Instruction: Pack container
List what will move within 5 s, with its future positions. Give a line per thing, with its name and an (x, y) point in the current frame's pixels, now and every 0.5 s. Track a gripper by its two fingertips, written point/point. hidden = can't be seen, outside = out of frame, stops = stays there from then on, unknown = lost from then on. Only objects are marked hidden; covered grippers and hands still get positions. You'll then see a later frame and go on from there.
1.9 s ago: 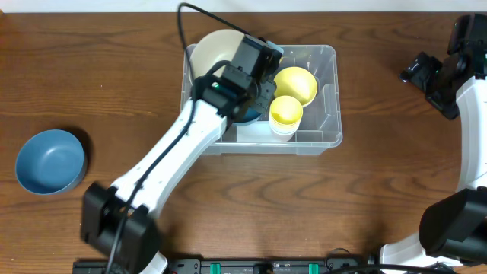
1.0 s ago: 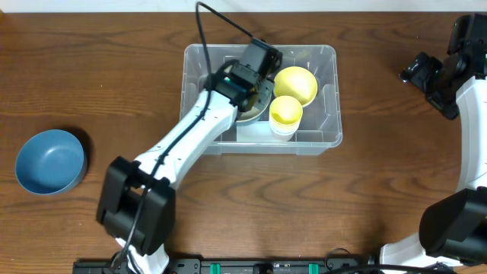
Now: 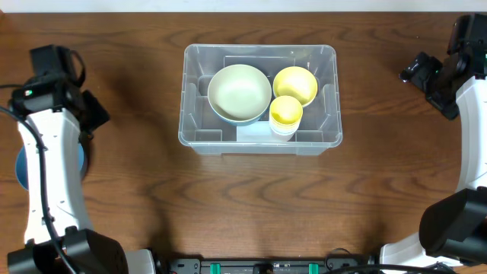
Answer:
dark blue bowl: (50, 162) (50, 162) (50, 162) (63, 165) (91, 129) (154, 76) (224, 49) (229, 70) (240, 91) stops
robot's left gripper: (72, 134)/(94, 120) (71, 142)/(92, 124) (74, 153)/(93, 137) (90, 147)/(91, 146) (112, 100)/(112, 99) (160, 62)/(160, 62) (257, 73)/(258, 74) (256, 86)/(257, 87) (241, 77)/(264, 88) (189, 62)/(222, 70) (124, 101)/(179, 108)

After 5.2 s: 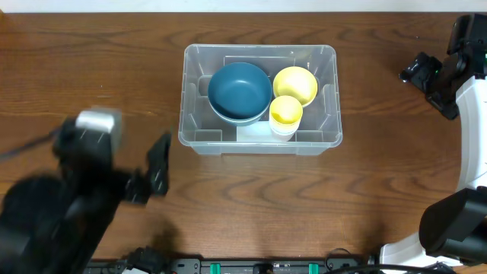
robot's left gripper: (108, 128)/(166, 139) (92, 207)/(148, 219) (77, 213)/(132, 208) (115, 160)/(163, 164) (135, 144)/(179, 151) (138, 149)/(179, 152) (142, 154)/(181, 156) stops
robot's right gripper: (408, 77)/(440, 104) (408, 77)/(440, 104) (408, 77)/(440, 104) (408, 77)/(440, 104) (408, 77)/(440, 104) (408, 77)/(440, 104) (408, 77)/(440, 104) (408, 77)/(440, 104) (408, 77)/(440, 104) (405, 71)/(439, 98) (398, 71)/(444, 93)

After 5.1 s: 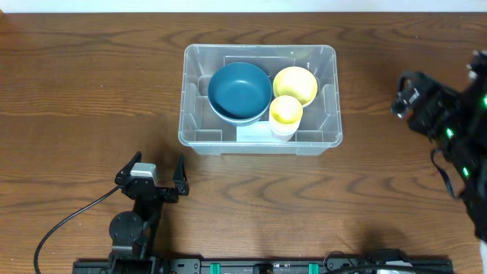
robot's right gripper: (405, 78)/(452, 100) (421, 116)/(470, 134) (366, 132)/(417, 121) (354, 149)/(401, 139) (349, 151)/(392, 146) (353, 153)/(395, 151) stops

